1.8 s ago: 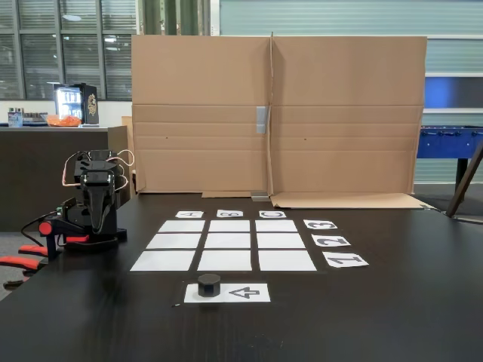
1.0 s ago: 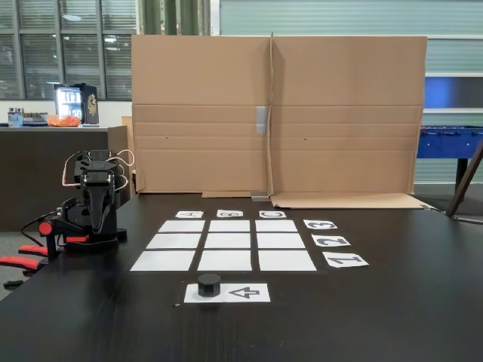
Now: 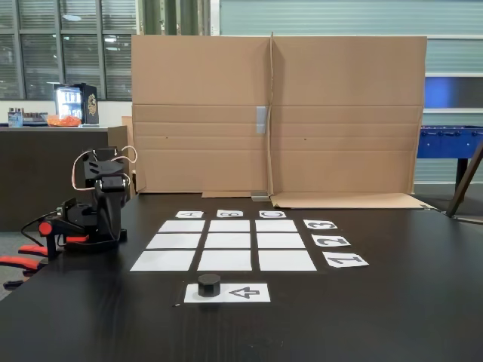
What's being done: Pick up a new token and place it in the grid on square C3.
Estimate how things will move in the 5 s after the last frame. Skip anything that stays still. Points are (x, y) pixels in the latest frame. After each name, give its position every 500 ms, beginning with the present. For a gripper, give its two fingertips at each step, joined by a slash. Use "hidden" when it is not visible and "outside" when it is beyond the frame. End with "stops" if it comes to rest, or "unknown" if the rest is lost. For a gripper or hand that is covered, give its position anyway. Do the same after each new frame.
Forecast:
gripper: (115, 242)/(115, 242) (116, 201)/(116, 201) (119, 192)/(119, 192) (126, 202)/(126, 202) (148, 234)/(148, 234) (165, 241)/(185, 243) (175, 248)/(199, 253) (188, 260)/(217, 270) (197, 271)/(229, 284) (198, 279)/(229, 295) (198, 284)/(208, 289)

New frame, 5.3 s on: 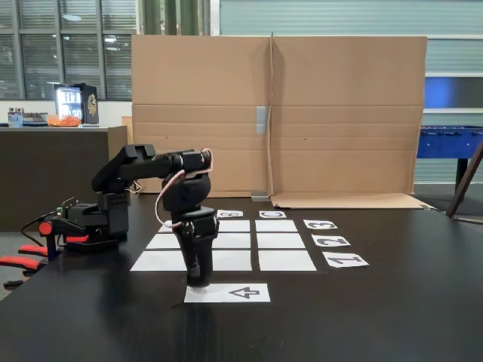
black octagonal token: (198, 277) (209, 240) (220, 213) (229, 199) (236, 192) (249, 195) (264, 201) (272, 209) (275, 214) (278, 213) (288, 219)
gripper: (194, 281)/(202, 285) (203, 245)/(214, 247) (215, 218)/(227, 219) (224, 202)/(236, 202) (230, 196)/(241, 195) (245, 197)/(256, 195) (261, 206)/(272, 203) (269, 216)/(279, 213) (272, 217)/(282, 214) (273, 216)/(283, 212) (270, 214)/(302, 203)

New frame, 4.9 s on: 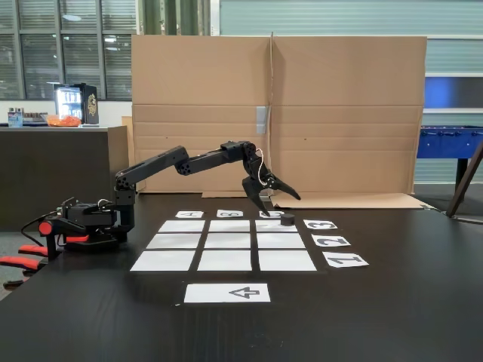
gripper: (271, 215)/(298, 205) (269, 195)/(308, 177) (262, 172)/(300, 146) (224, 169)/(240, 149) (155, 191)/(155, 191) (118, 212)/(118, 212) (106, 222)/(106, 222) (89, 236)/(89, 236) (79, 231)/(79, 231) (80, 236)/(80, 235) (81, 236)/(81, 235)

